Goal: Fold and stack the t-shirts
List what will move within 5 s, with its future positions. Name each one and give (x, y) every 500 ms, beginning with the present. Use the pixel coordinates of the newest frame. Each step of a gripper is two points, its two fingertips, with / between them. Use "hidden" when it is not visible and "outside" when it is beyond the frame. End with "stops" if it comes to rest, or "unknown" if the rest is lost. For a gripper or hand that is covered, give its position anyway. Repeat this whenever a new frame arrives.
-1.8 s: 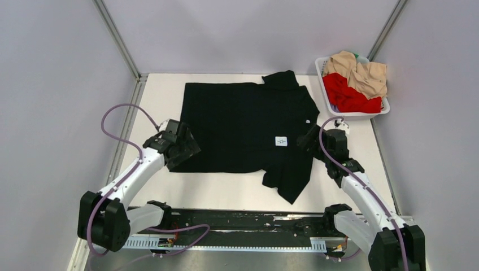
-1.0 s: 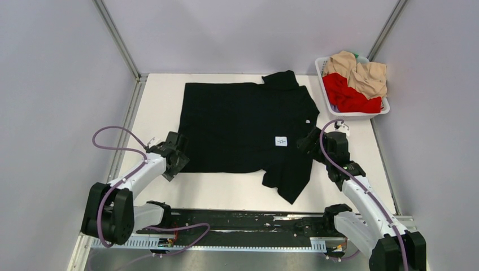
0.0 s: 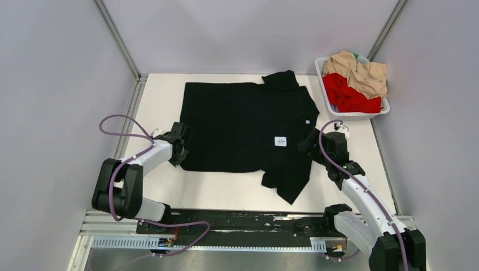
black t-shirt: (251, 131) (251, 131) (251, 131) (251, 131) (251, 132) (251, 144) (251, 144) (251, 138) (250, 131) (250, 127) (249, 127)
robot's left gripper: (178, 161)/(178, 161) (175, 161)/(175, 161) (174, 161)/(174, 161) (175, 161)/(175, 161) (174, 162)/(174, 162) (171, 175)/(171, 175) (174, 175)/(174, 175) (175, 159)/(175, 159) (176, 147)/(176, 147) (178, 137)/(178, 137) (173, 119)/(186, 104)
robot's right gripper: (299, 144)/(317, 154) (282, 162)/(301, 168) (280, 189)/(294, 192) (275, 188)/(287, 191) (278, 193)/(286, 196) (295, 211)/(296, 211) (293, 198)/(293, 198) (296, 169)/(296, 169) (297, 148)/(298, 148) (295, 130)/(296, 130) (288, 113)/(308, 118)

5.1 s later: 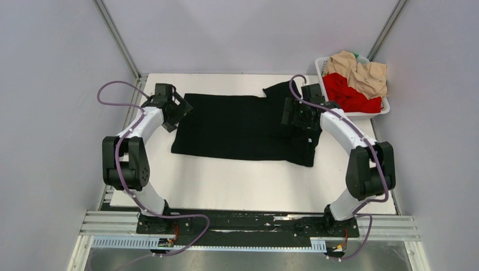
black t-shirt: (249, 127) (249, 127) (249, 127) (249, 127) (250, 127) (247, 128) (244, 129) (244, 130) (244, 130) (248, 139) (256, 156)
robot's left gripper: (178, 127)/(191, 112) (188, 145)/(203, 133) (187, 145)/(202, 133) (190, 145)/(204, 134) (189, 145)/(202, 132) (182, 147)/(197, 135) (185, 145)/(201, 133) (188, 148)/(204, 137) (192, 142)/(207, 131) (199, 150)/(215, 140) (200, 174)/(217, 164)
robot's right gripper: (282, 123)/(302, 127) (270, 134)/(288, 138) (271, 113)/(290, 117) (278, 146)/(297, 153) (294, 145)/(310, 157) (311, 150)/(327, 165) (277, 134)/(295, 140) (253, 122)/(270, 125) (266, 132)/(286, 133) (282, 152)/(302, 157) (292, 169)/(313, 176)

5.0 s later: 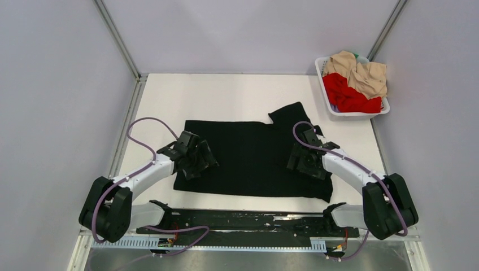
robot's left gripper: (200, 174)/(217, 164) (189, 145)/(208, 136) (176, 121)/(192, 115) (182, 119)/(194, 115) (185, 125)/(194, 121) (189, 124)/(190, 124) stops
robot's right gripper: (292, 169)/(313, 176) (290, 148)/(311, 156) (293, 150)/(314, 156) (293, 151)/(313, 157) (293, 151)/(313, 157) (292, 152)/(313, 158) (292, 144)/(314, 151) (289, 97)/(305, 102) (289, 105)/(302, 107) (294, 108)/(299, 109) (296, 106)/(297, 106)

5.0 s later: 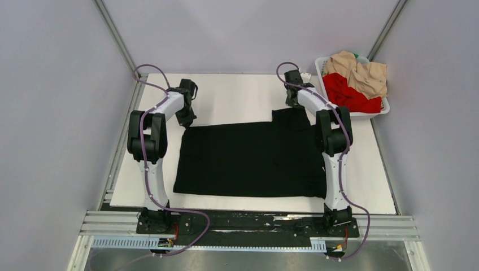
black t-shirt: (256, 158) (255, 159) (255, 163) (253, 171) (252, 171) (252, 171) (251, 171) (246, 171) (246, 171) (246, 169) (247, 151)
robot's left gripper: (187, 127)/(187, 127) (185, 131)/(185, 131) (184, 141)/(184, 141) (182, 159)/(182, 159) (168, 168)/(187, 158) (189, 155)/(208, 146) (192, 166)/(210, 159) (183, 166)/(202, 158) (195, 155)/(214, 147) (189, 169)/(209, 162) (203, 172)/(222, 168)
robot's right gripper: (296, 106)/(297, 106) (296, 107)/(296, 107) (301, 129)/(301, 129) (307, 155)/(308, 155) (290, 184)/(308, 189) (277, 160)/(298, 166) (279, 165)/(300, 172) (296, 168)/(315, 182) (276, 157)/(293, 168) (279, 164)/(296, 178) (277, 117)/(291, 129)

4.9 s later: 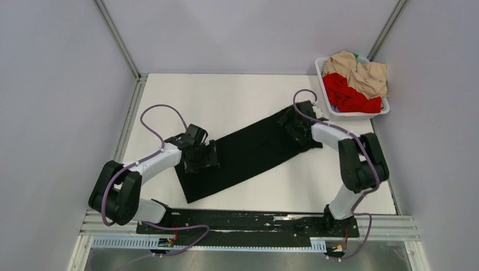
black t-shirt: (248, 153) (245, 139) (250, 140) (249, 143) (249, 143) (249, 143) (249, 144) (250, 147) (252, 133) (252, 128) (252, 125)
robot's left gripper: (200, 172)/(219, 166) (228, 177)/(246, 177) (245, 183)/(262, 186) (227, 179)/(246, 184) (205, 195)/(222, 196) (215, 197)/(220, 197) (216, 198)/(216, 198) (218, 201)/(218, 201) (227, 170)/(227, 170) (227, 143)/(227, 143) (231, 129)/(231, 129)
robot's right gripper: (280, 124)/(295, 138) (251, 85)/(264, 94) (246, 83)/(259, 89) (260, 76)/(278, 77) (256, 170)/(274, 171) (253, 202)/(267, 203) (258, 210)/(260, 210) (261, 211)/(261, 211) (262, 183)/(262, 183) (268, 154)/(268, 154) (271, 141)/(272, 141)

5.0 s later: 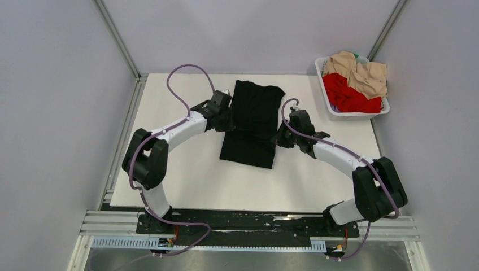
black t-shirt: (252, 124) (252, 123) (252, 122) (252, 122) (252, 122) (253, 126) (254, 142) (244, 153) (245, 144) (244, 142) (243, 141)
robot's left gripper: (231, 129)/(231, 129) (231, 125)/(232, 125) (223, 110)/(240, 106) (209, 138)/(227, 134) (216, 154)/(229, 150) (229, 151)/(230, 151) (223, 177)/(223, 177) (219, 170)/(219, 170) (222, 147)/(222, 147) (223, 128)/(223, 128) (225, 124)/(225, 124)
robot's right gripper: (271, 140)/(272, 140) (271, 136)/(272, 136) (269, 119)/(283, 126) (267, 139)/(282, 145) (266, 159)/(278, 164) (266, 161)/(268, 162) (266, 185)/(266, 185) (266, 183)/(266, 183) (271, 157)/(271, 157) (272, 138)/(272, 138) (271, 131)/(271, 131)

